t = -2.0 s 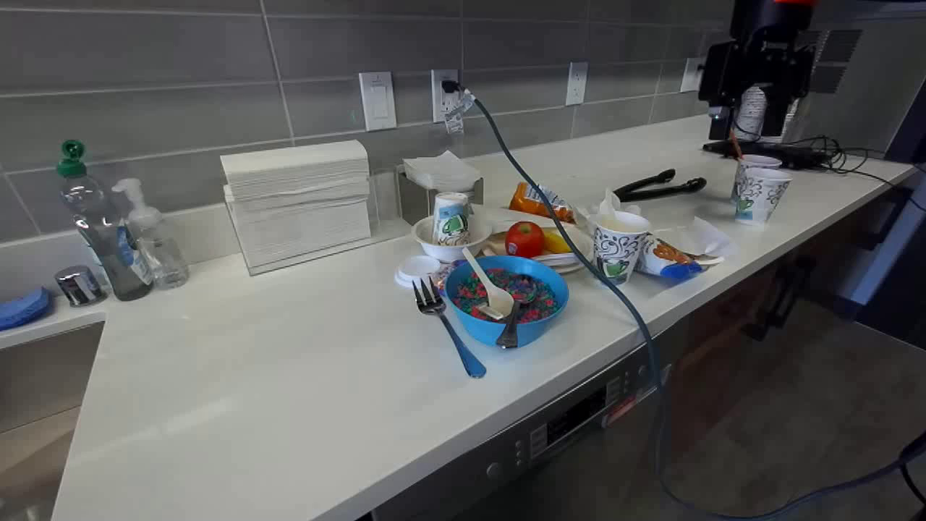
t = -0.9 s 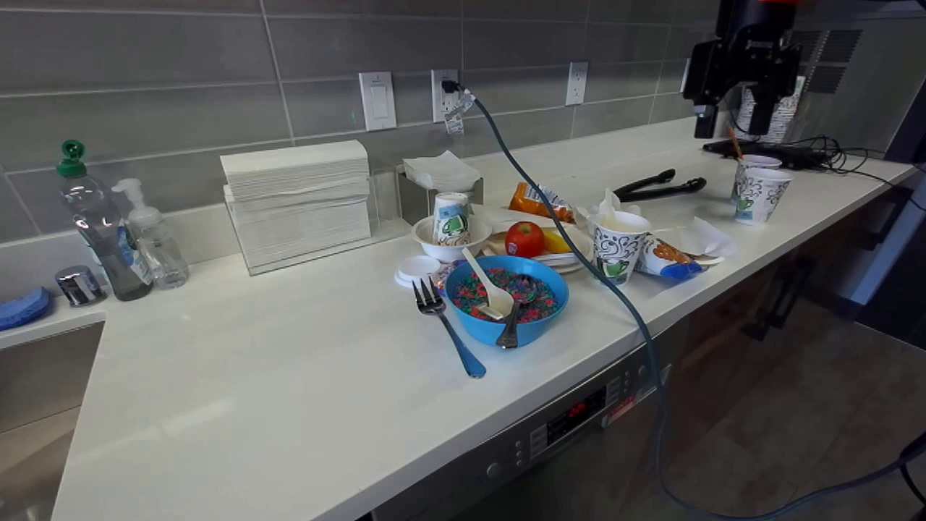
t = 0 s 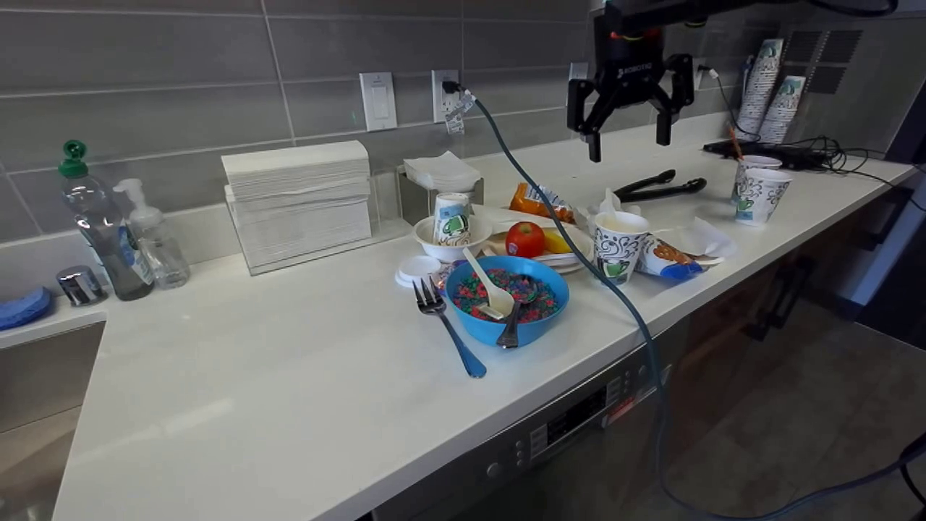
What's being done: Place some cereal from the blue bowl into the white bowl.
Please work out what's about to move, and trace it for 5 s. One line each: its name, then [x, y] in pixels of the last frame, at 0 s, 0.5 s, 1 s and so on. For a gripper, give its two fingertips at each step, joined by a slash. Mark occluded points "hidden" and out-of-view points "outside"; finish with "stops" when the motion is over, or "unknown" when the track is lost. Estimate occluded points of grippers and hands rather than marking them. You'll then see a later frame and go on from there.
white plastic spoon: [491, 287] [491, 287] [491, 287] [491, 287] [491, 287] [491, 287] [491, 287] [491, 287] [491, 287] [485, 280] [477, 270]
gripper: [660, 143]/[598, 159] [637, 142]/[577, 157] [564, 186]/[509, 203] [525, 214]/[477, 236] [509, 227]/[464, 251] [514, 239]/[468, 263] [508, 253]/[465, 272] [500, 256]/[464, 272] [501, 264]/[472, 277] [483, 271]/[479, 273] [472, 266]/[469, 267]

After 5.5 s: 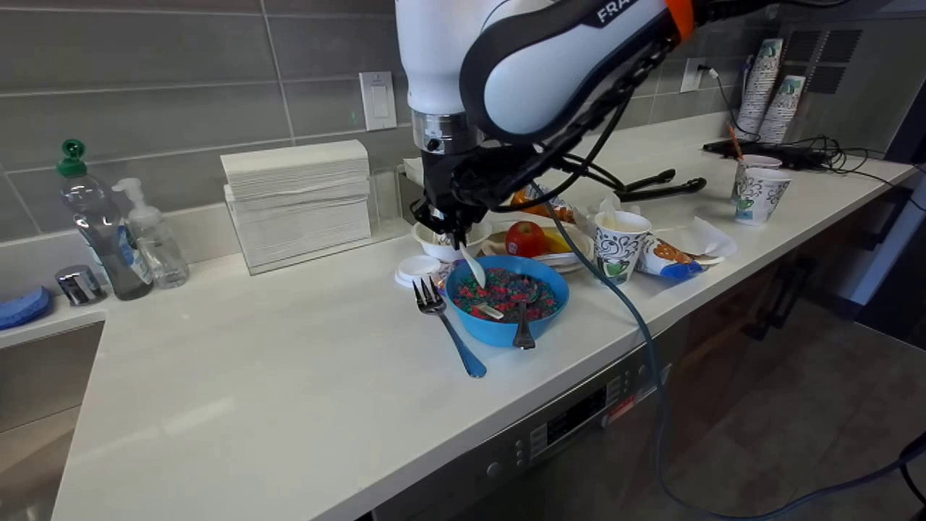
white plastic spoon: [469, 260] [480, 254] [517, 249] [521, 247] [525, 245] [528, 244] [508, 259] [508, 273] [507, 277] [506, 276] [493, 270]
gripper: [459, 244]/[456, 245] [470, 228]/[467, 229] [511, 220]/[508, 220] [534, 217]/[530, 217] [534, 219]/[530, 219] [523, 209]/[520, 209] [506, 212]/[502, 211] [503, 224]/[499, 223] [493, 234]/[490, 234] [491, 244]/[488, 243] [492, 247]/[489, 247]

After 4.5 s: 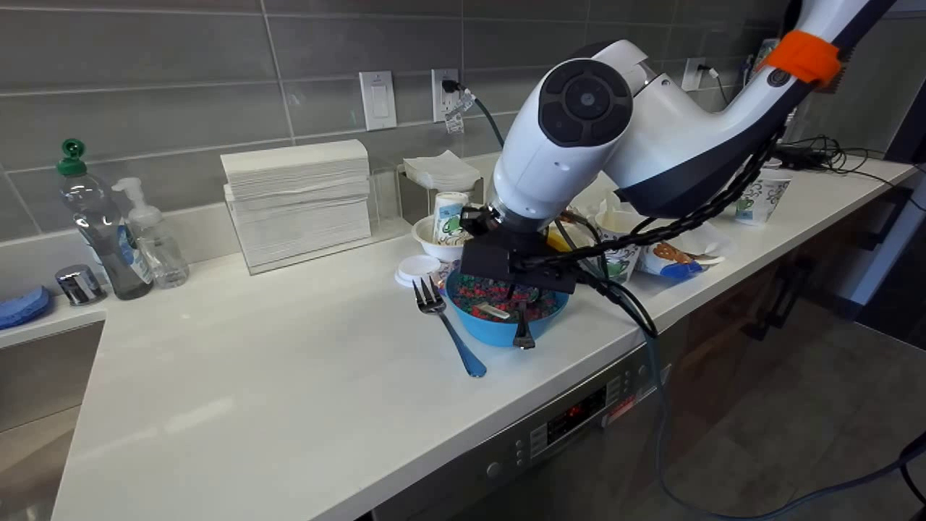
white plastic spoon: [506, 276] [493, 270] [489, 266] [486, 265] stops

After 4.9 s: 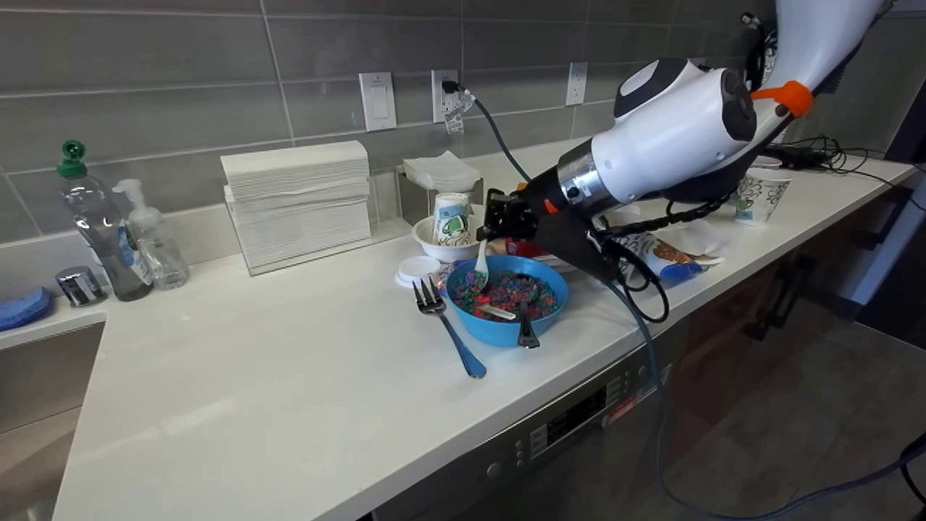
white plastic spoon: [482, 260] [491, 255] [496, 240] [500, 212] [503, 183] [507, 156] [512, 153] [508, 162] [500, 177] [494, 196] [493, 209]
gripper: [480, 238]/[478, 237] [492, 230]/[489, 228] [497, 214]/[495, 213] [498, 198]/[496, 196] [502, 167]/[500, 165] [517, 138]/[514, 136] [525, 135]/[523, 133] [521, 145]/[519, 142] [511, 159]/[509, 157] [506, 180]/[504, 178] [505, 189]/[503, 188]

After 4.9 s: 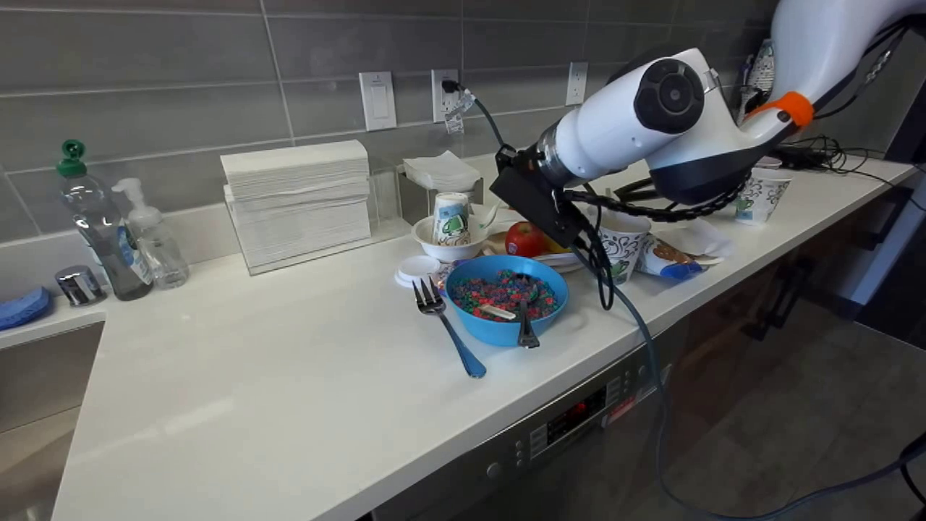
white plastic spoon: [493, 210] [494, 204] [493, 201] [489, 209] [494, 231] [499, 252] [491, 262] [476, 261] stops
gripper: [506, 190]/[504, 188] [506, 181]/[503, 179] [507, 174]/[505, 173] [495, 187]/[493, 186] [500, 212]/[497, 211] [497, 227]/[494, 226] [490, 237]/[487, 236] [474, 236]/[471, 235] stops

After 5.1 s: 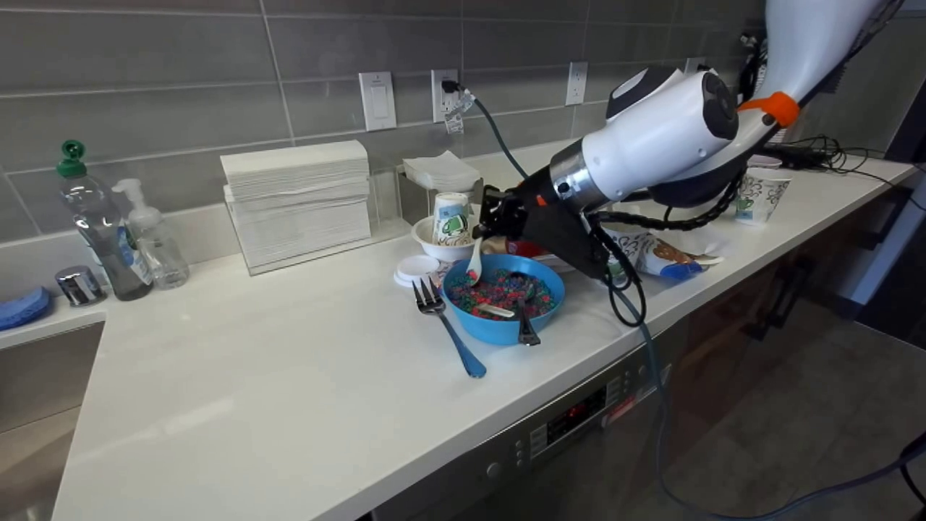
white plastic spoon: [476, 260] [476, 256] [471, 246] [466, 230] [472, 201] [486, 188] [496, 198] [497, 200] [493, 201] stops
gripper: [476, 237]/[474, 235] [479, 232]/[477, 231] [473, 222]/[471, 221] [468, 208]/[466, 206] [480, 178]/[478, 176] [498, 166]/[496, 164] [506, 181]/[504, 179] [509, 180]/[507, 178] [506, 184]/[504, 183] [503, 190]/[501, 188] [496, 184]/[494, 182]

